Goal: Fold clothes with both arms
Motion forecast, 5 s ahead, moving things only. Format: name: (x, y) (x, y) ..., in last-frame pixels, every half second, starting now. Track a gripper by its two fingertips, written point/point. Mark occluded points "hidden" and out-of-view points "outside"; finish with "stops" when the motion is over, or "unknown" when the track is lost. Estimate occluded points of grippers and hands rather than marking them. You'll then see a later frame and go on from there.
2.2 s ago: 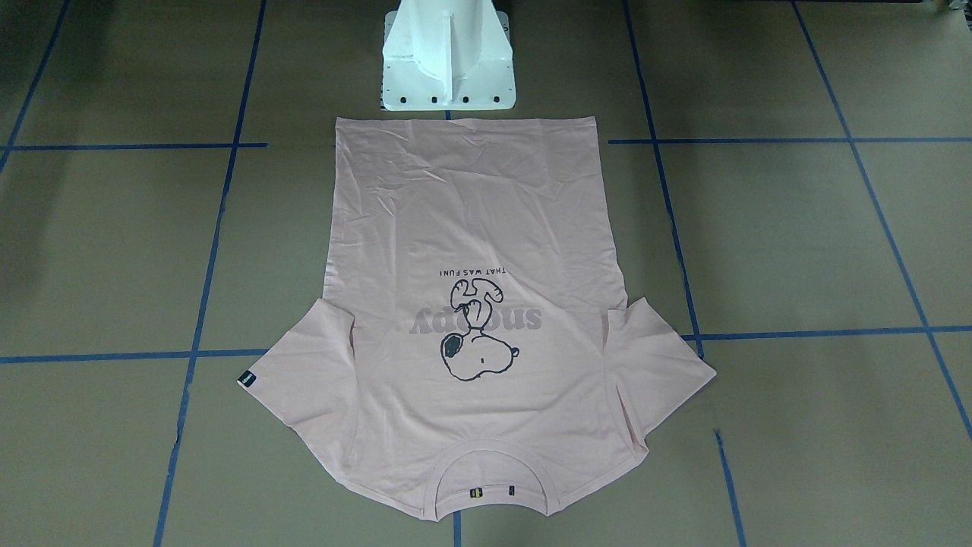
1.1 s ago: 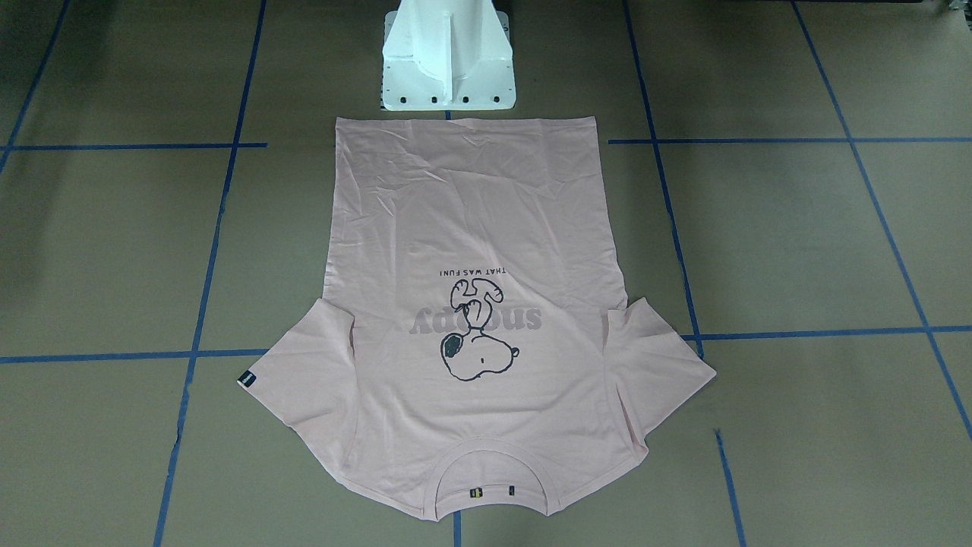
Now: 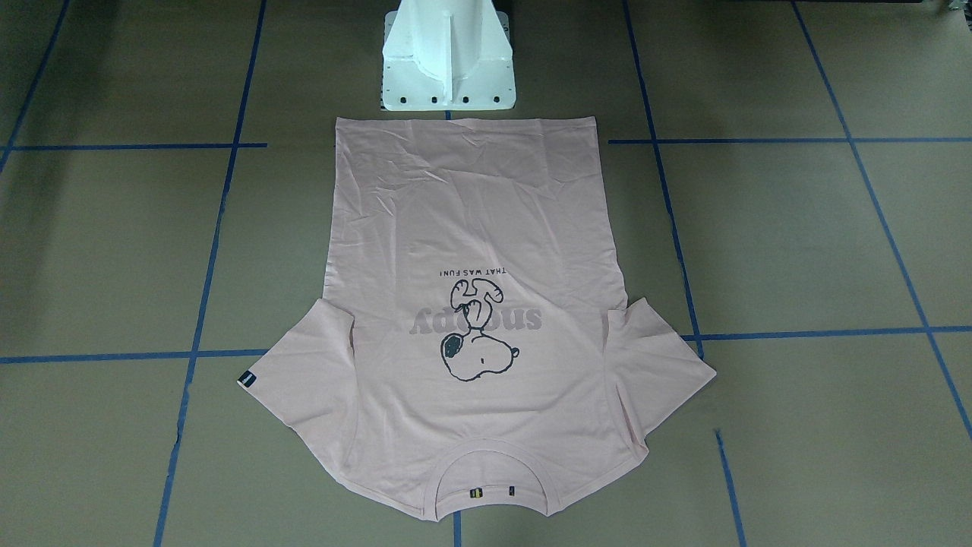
robot's left gripper: outside outside/(953, 243) outside/(911, 243) stops
robot's right gripper: outside outside (125, 323)/(65, 329) (254, 361)/(208, 361) (254, 380)/(218, 378) (263, 381)/(230, 379) (262, 380)/(234, 378) (258, 382)/(257, 382) (298, 379)/(297, 379) (371, 373)/(370, 373) (409, 373)/(384, 367)

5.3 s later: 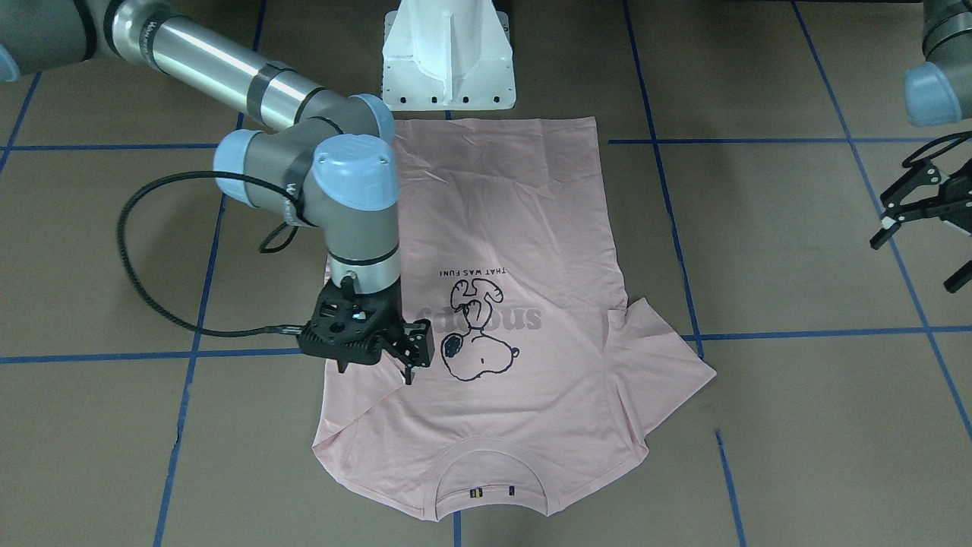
robot's left gripper: (943, 288)/(872, 249) (813, 336)/(752, 309) (742, 386)/(696, 376) (725, 393)/(687, 387) (728, 394)/(693, 388) (725, 391)/(693, 386) (722, 386)/(699, 382) (706, 381)/(705, 381) (686, 369)/(685, 368) (625, 367)/(624, 367) (574, 383)/(571, 383)
robot's right gripper: (407, 379)/(350, 369) (262, 365)/(189, 368) (161, 340)/(87, 352) (154, 338)/(80, 350) stops

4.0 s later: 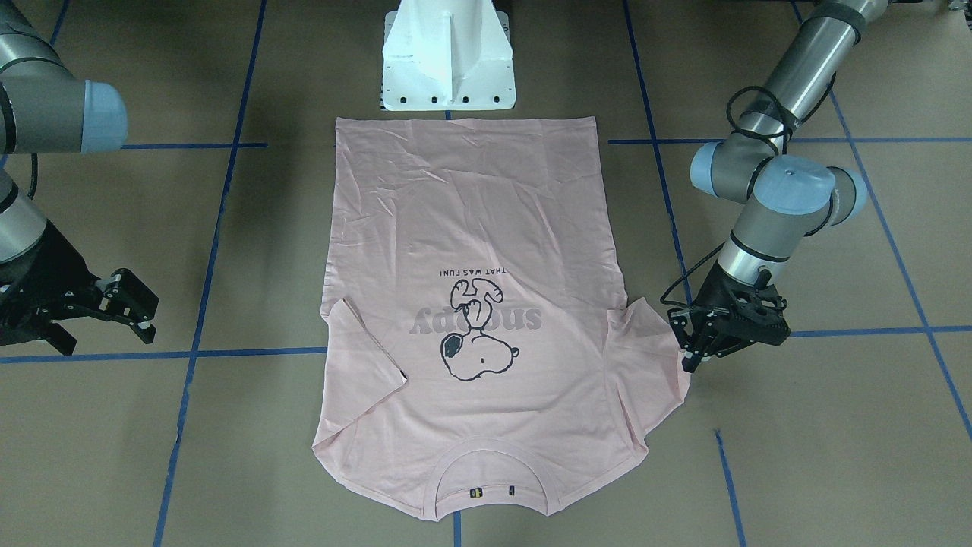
robot's left gripper: (688, 370)/(687, 370) (630, 367)/(630, 367) (575, 382)/(573, 382) (583, 353)/(546, 346) (586, 249)/(530, 232) (575, 175)/(525, 160) (578, 133)/(536, 126) (586, 118)/(553, 116) (597, 115)/(564, 114) (602, 118)/(570, 117) (602, 124)/(574, 123)
robot's right gripper: (150, 338)/(77, 349) (151, 339)/(78, 350) (153, 340)/(79, 351) (177, 324)/(106, 333) (253, 211)/(194, 216) (303, 132)/(252, 134) (325, 106)/(279, 108) stops

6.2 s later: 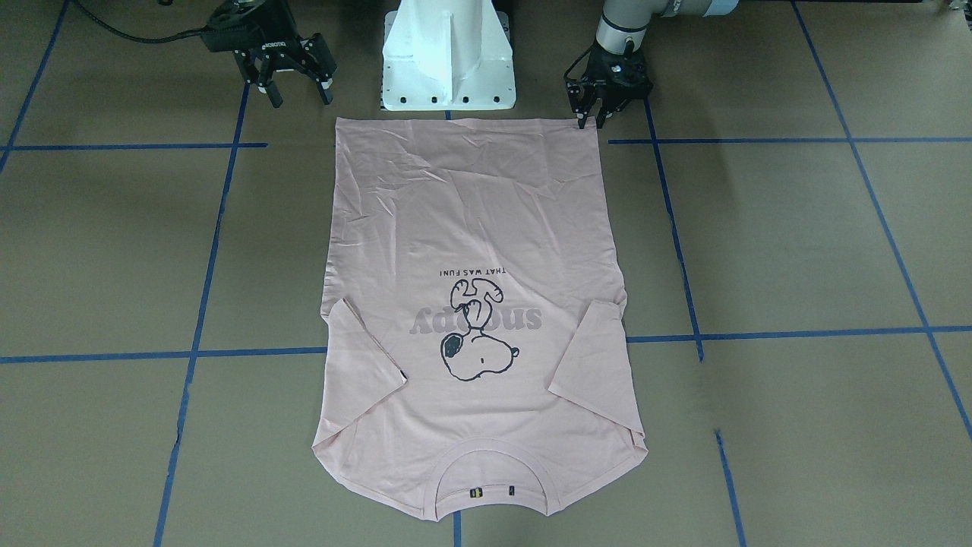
pink Snoopy T-shirt: (475, 316) (475, 316) (475, 316) (475, 316) (475, 316) (475, 316) (475, 316) (473, 288) (470, 248) (467, 208) (468, 224)
robot's left gripper: (598, 128)/(580, 128) (593, 128)/(584, 128) (587, 126)/(586, 126) (583, 125)/(582, 125) (583, 129)/(582, 129) (582, 130)/(582, 130) (582, 129)/(581, 129) (582, 128)/(581, 128) (578, 107)/(577, 107) outside (587, 17)/(586, 16)
robot's right gripper: (328, 103)/(282, 106) (328, 104)/(281, 107) (328, 105)/(283, 108) (330, 117)/(299, 116) (354, 116)/(326, 114) (356, 121)/(331, 118) (352, 125)/(331, 123) (344, 125)/(342, 124) (337, 108)/(336, 108) (305, 21)/(304, 21) (289, 25)/(288, 25)

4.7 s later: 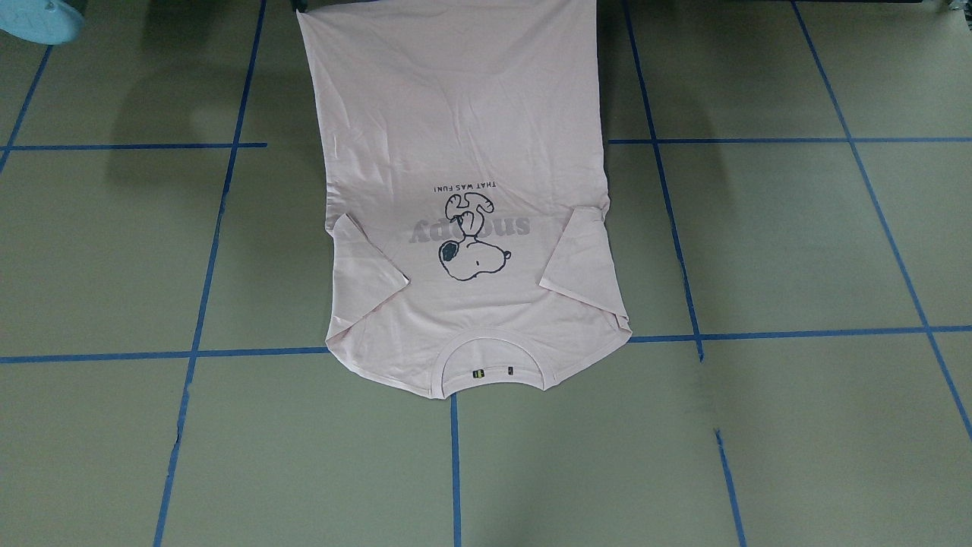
pink Snoopy T-shirt: (466, 196) (469, 236) (471, 273) (474, 280) stops
robot's left gripper: outside (585, 55)/(584, 55) (623, 185)/(622, 185) (632, 279)/(631, 279) (638, 320)/(637, 320) (641, 323)/(640, 322) (653, 318)/(632, 314) (686, 267)/(630, 252) (655, 213)/(613, 203) (621, 195)/(592, 188) (613, 190)/(589, 185)
robot's right gripper: (301, 10)/(300, 10) (288, 46)/(287, 46) (308, 166)/(308, 166) (325, 272)/(324, 272) (329, 324)/(328, 324) (317, 339)/(316, 339) (326, 341)/(307, 339) (317, 309)/(253, 310) (304, 293)/(238, 297) stops

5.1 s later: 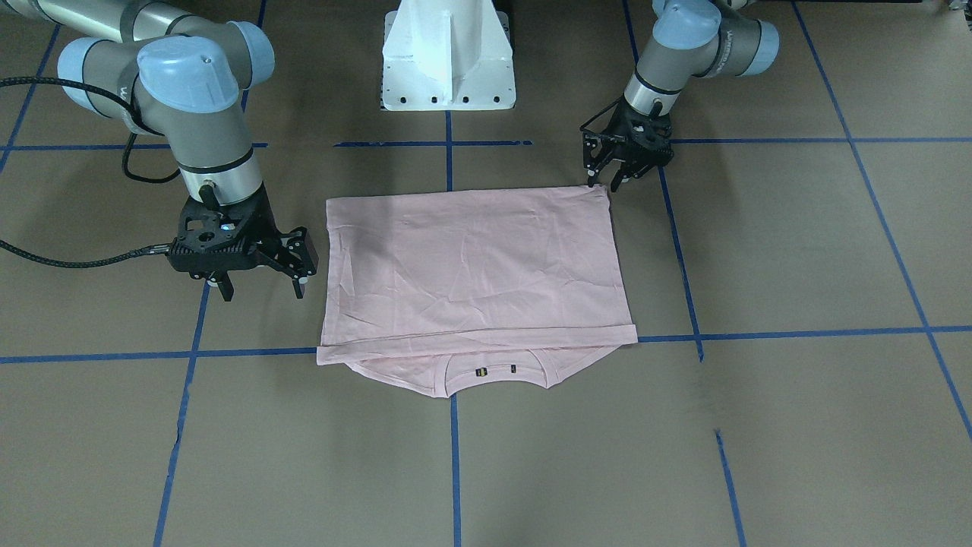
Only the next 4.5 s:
pink Snoopy T-shirt: (475, 283) (477, 282) (478, 281) (506, 304) (558, 346) (582, 366) (590, 372) stops
robot's left gripper: (612, 190)/(589, 185) (601, 187)/(595, 186) (607, 185)/(607, 185) (684, 259)/(684, 259) (740, 422)/(740, 422) (771, 479)/(753, 475) (809, 474)/(741, 452) (809, 469)/(740, 445) stops
robot's right gripper: (299, 295)/(234, 298) (298, 294)/(233, 297) (298, 294)/(233, 297) (300, 293)/(235, 296) (302, 294)/(238, 296) (314, 292)/(250, 292) (417, 301)/(364, 292) (489, 300)/(443, 288) (497, 289)/(459, 278) (494, 282)/(464, 273)

